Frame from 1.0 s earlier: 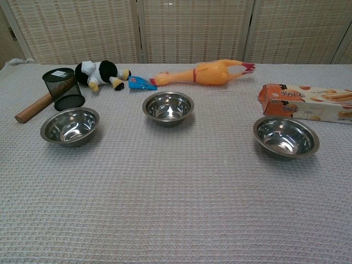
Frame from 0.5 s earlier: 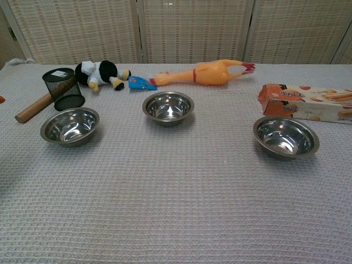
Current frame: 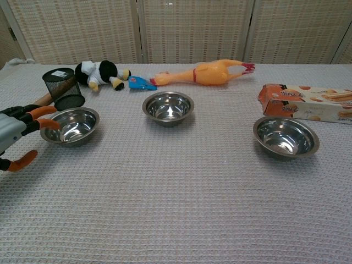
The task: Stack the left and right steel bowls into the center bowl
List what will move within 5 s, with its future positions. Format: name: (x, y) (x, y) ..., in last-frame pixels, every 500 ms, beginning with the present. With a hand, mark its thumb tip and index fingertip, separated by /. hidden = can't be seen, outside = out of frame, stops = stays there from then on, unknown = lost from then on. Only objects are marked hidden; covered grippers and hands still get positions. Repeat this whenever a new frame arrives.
steel bowl: (70, 127) (73, 128) (80, 113) (112, 90) (156, 95) (167, 106) stops
steel bowl: (286, 137) (286, 137) (286, 137) (286, 137) (286, 137) (286, 137) (286, 137) (286, 137) (285, 133) (268, 108) (206, 83)
left robot hand: (36, 152)/(59, 128) (55, 147)/(63, 140) (62, 119)/(66, 115) (94, 92)/(97, 88) (140, 94)/(142, 91) (150, 109)/(169, 83) (122, 120)/(146, 85) (50, 133)/(76, 94) (38, 131)/(64, 91) (22, 130)/(49, 91) (8, 122)/(32, 82)
right robot hand: outside outside outside outside outside outside outside (338, 170)/(311, 133) (293, 158)/(287, 147) (272, 133)/(274, 128) (210, 107)/(212, 101)

